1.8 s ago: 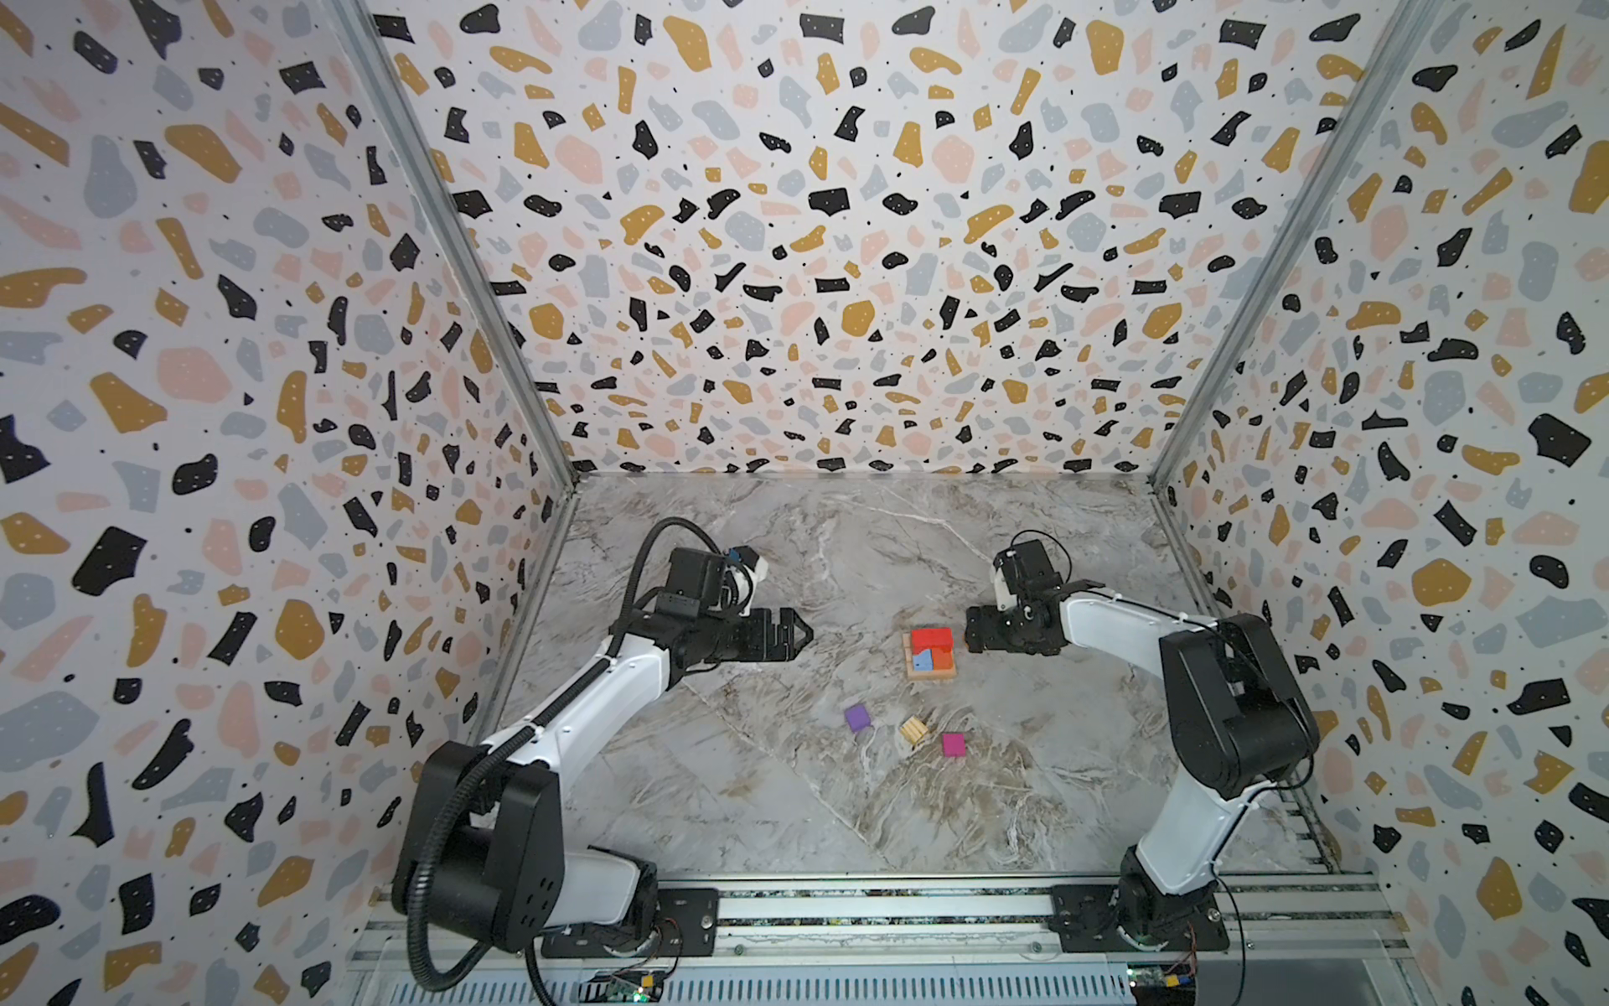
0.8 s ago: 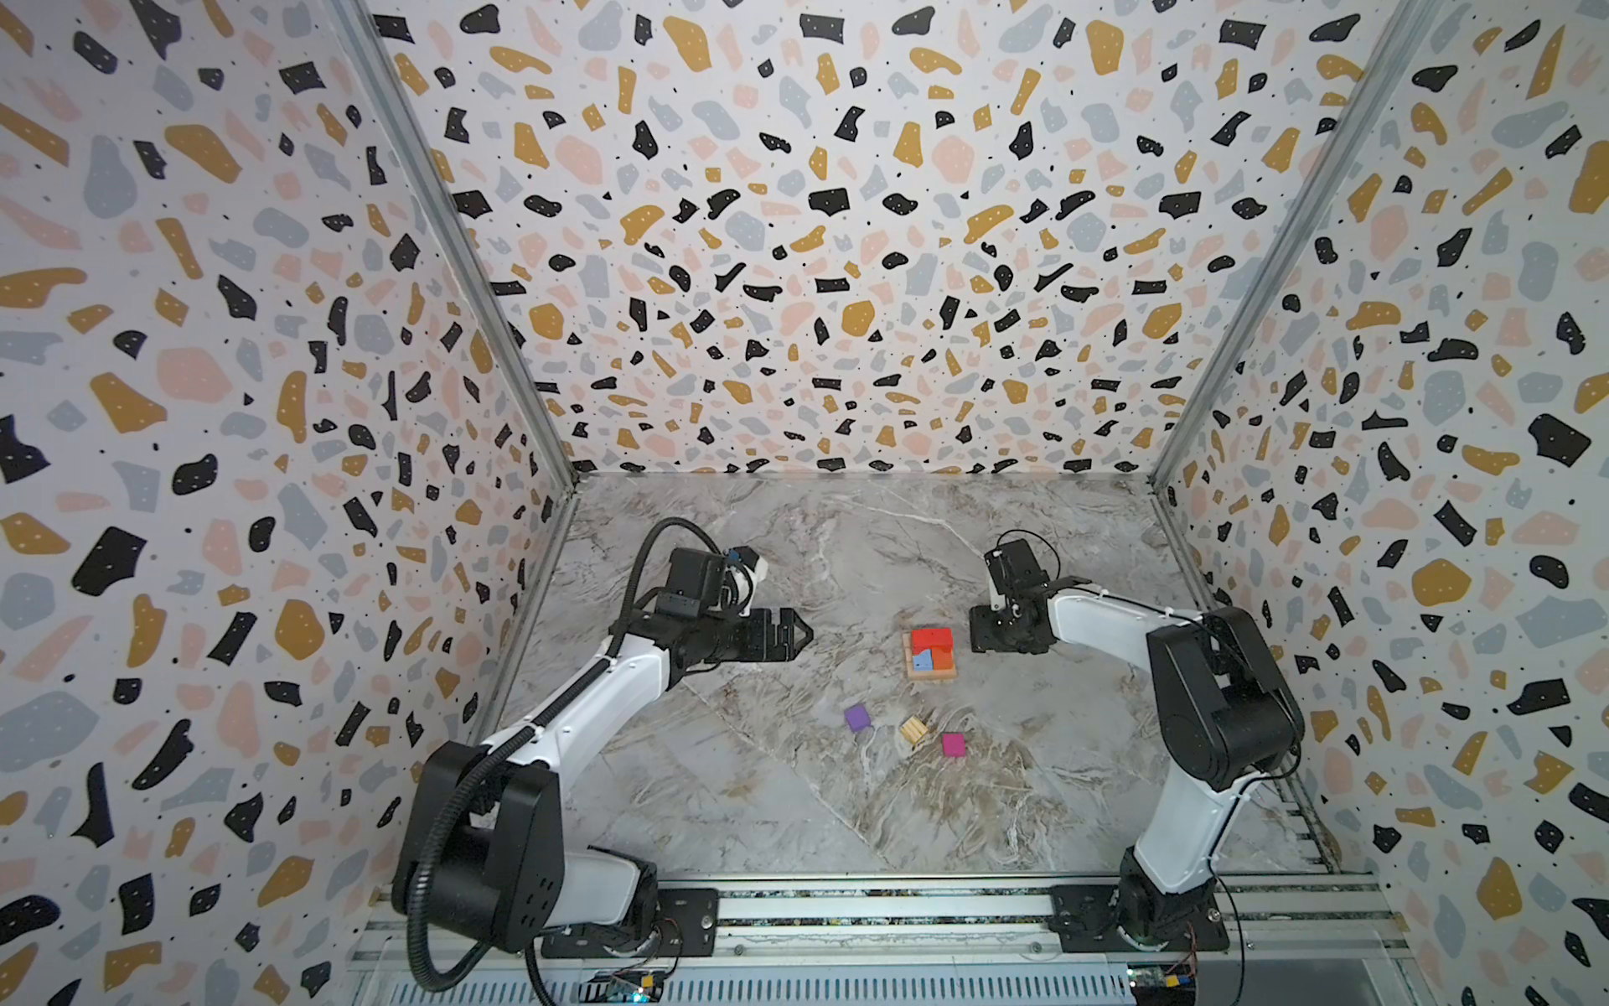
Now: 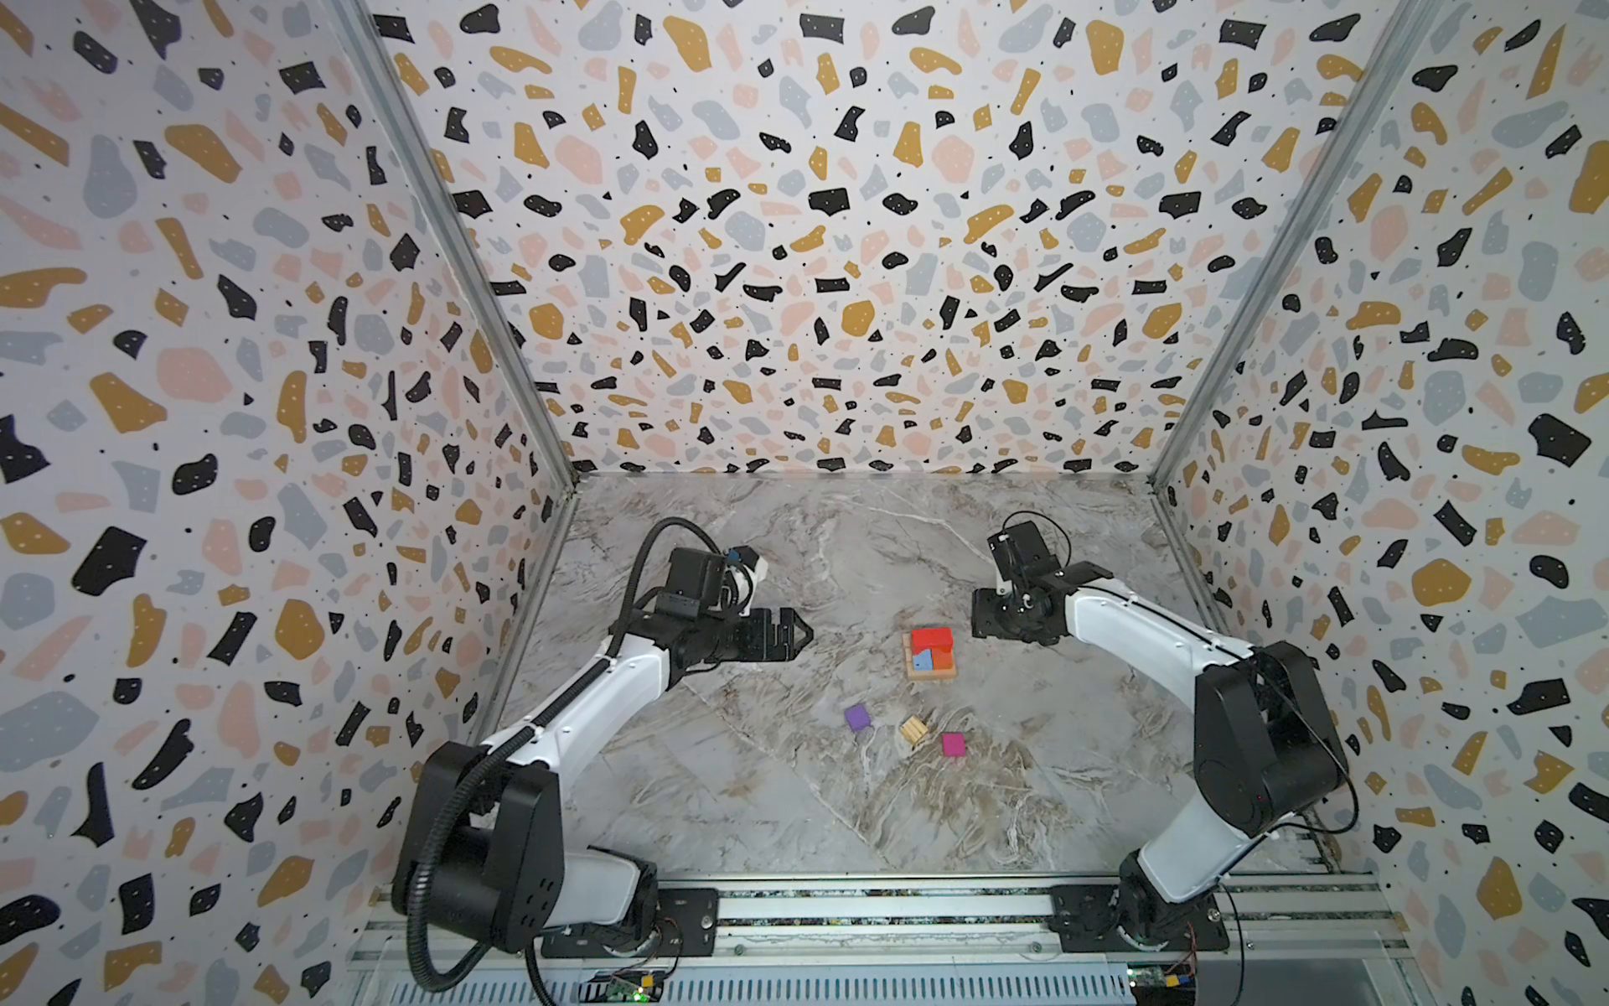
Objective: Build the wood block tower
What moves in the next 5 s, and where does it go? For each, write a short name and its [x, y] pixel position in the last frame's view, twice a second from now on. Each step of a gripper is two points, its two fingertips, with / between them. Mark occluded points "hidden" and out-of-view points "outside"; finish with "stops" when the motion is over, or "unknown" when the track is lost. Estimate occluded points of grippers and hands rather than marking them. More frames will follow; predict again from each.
right gripper: [975, 621]/[998, 621] [958, 611]/[981, 611] [928, 621]/[950, 621] [920, 626]/[942, 626] [918, 631]/[940, 631] stops

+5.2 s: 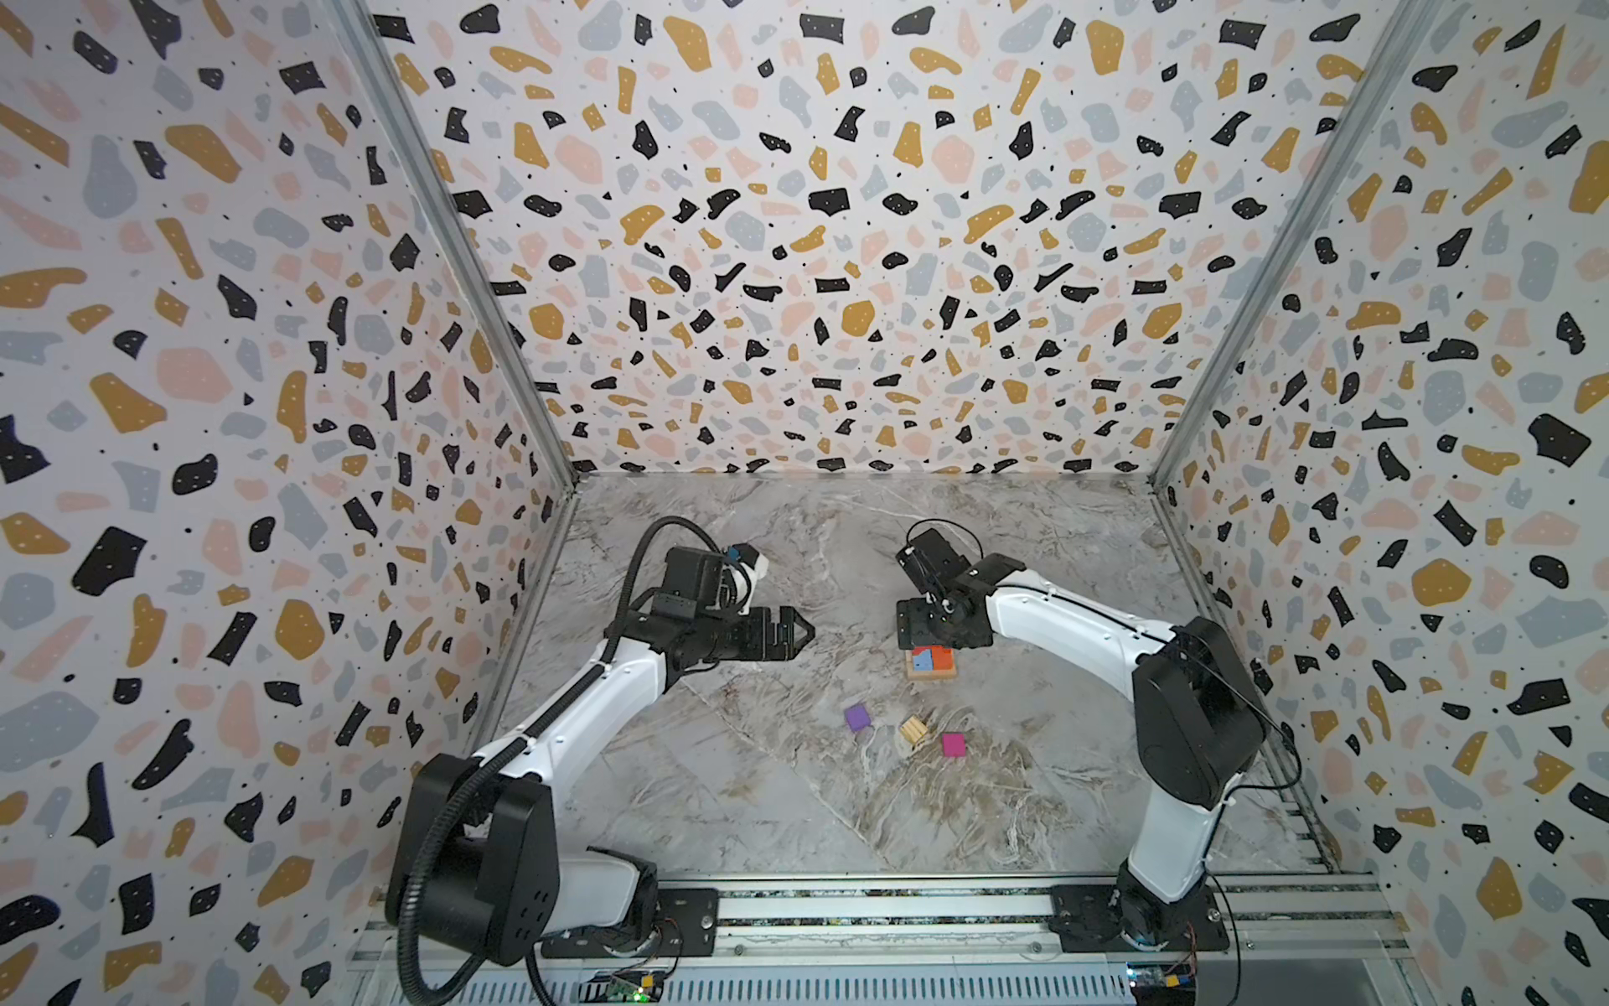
right gripper: [902, 636]/[950, 636] [918, 636]/[958, 629] [933, 712]/[973, 704] [933, 734]/[973, 726] [934, 748]/[972, 740] [937, 748]/[968, 742] [940, 747]/[965, 742] [937, 739]/[962, 734] [938, 703]/[963, 698] [937, 663]/[962, 658] [929, 639]/[954, 634]

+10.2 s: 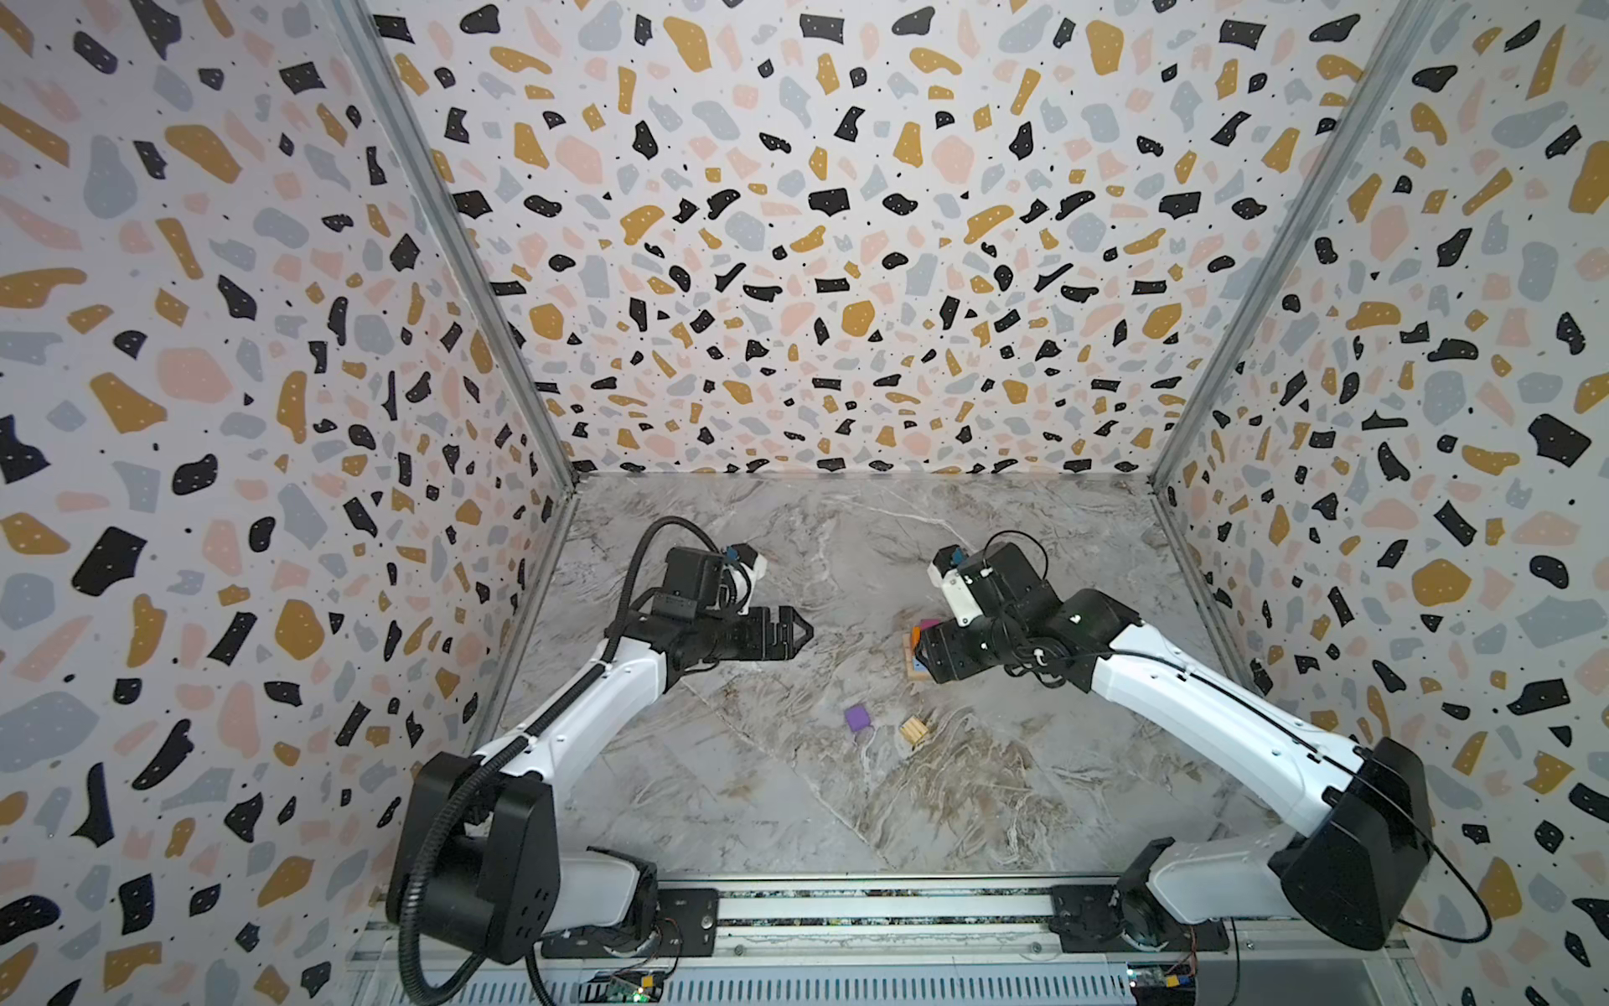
right gripper: [920, 661]/[950, 674] [912, 733]/[944, 753] [898, 748]/[931, 773] [893, 740]/[925, 763] [897, 730]/[928, 750] [902, 725]/[923, 742] [902, 724]/[923, 742] [900, 715]/[923, 733] [912, 679]/[934, 687] [918, 652]/[942, 653] [922, 630]/[948, 625]

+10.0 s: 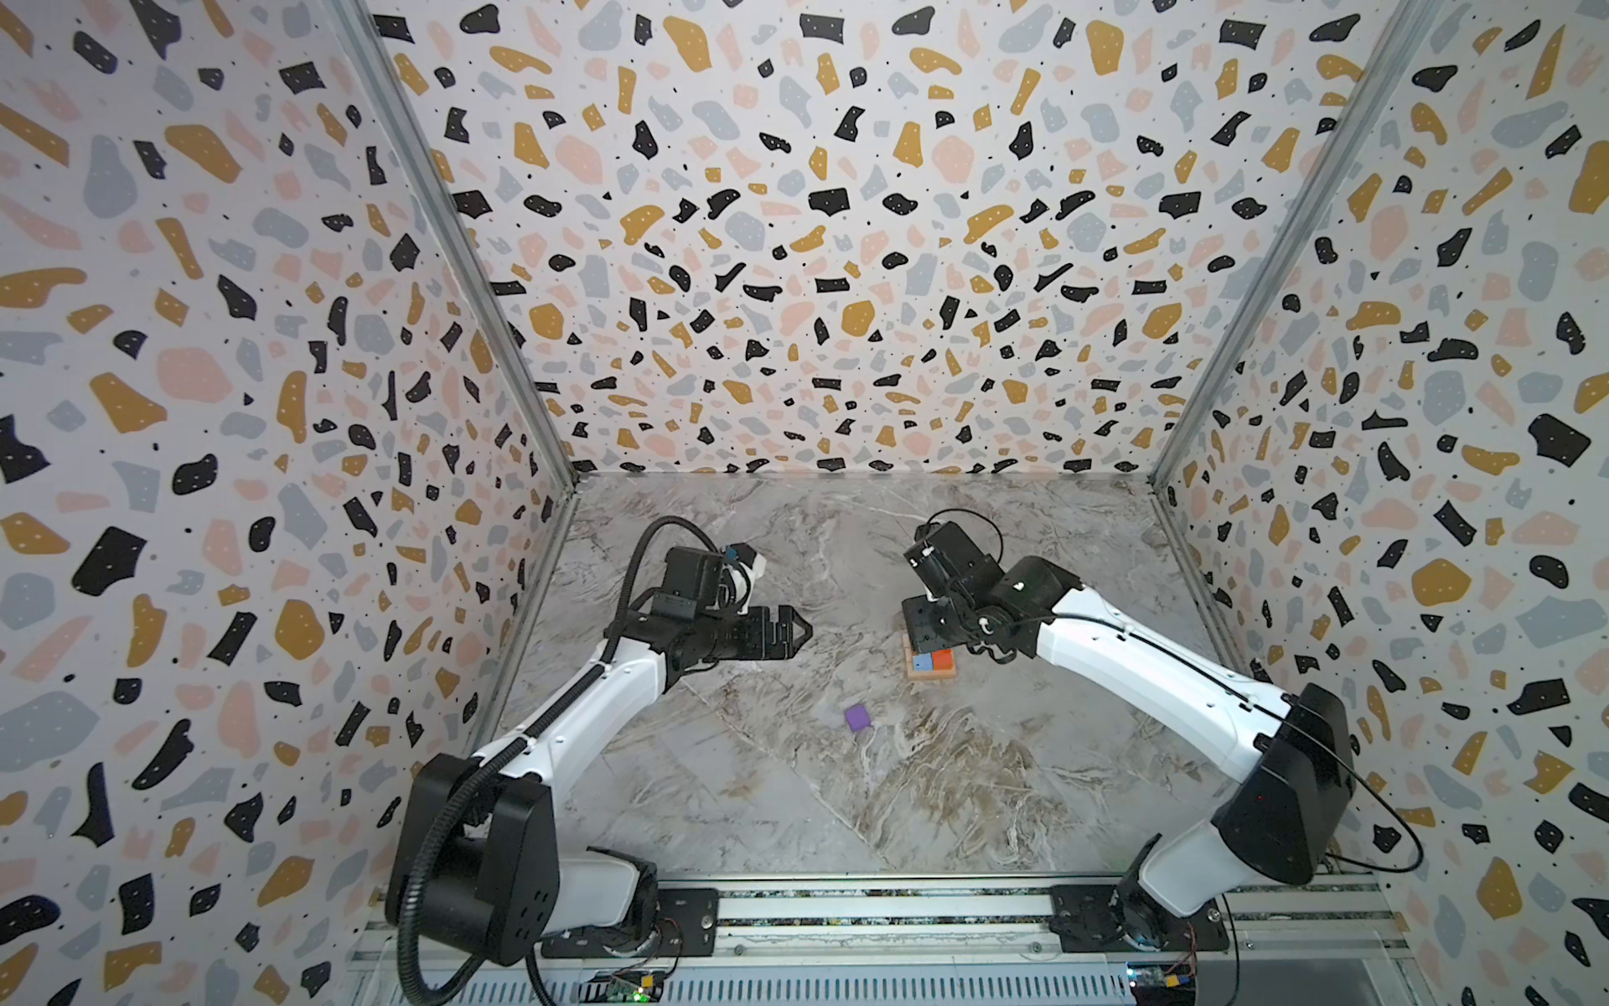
right gripper: [910, 639]/[950, 629] [867, 702]/[900, 717] [852, 727]/[882, 742] [849, 723]/[878, 735] [846, 719]/[873, 728] [845, 715]/[870, 722] [845, 709]/[870, 717] [845, 704]/[870, 712] [862, 672]/[888, 674] [893, 624]/[918, 619] [913, 606]/[938, 601]

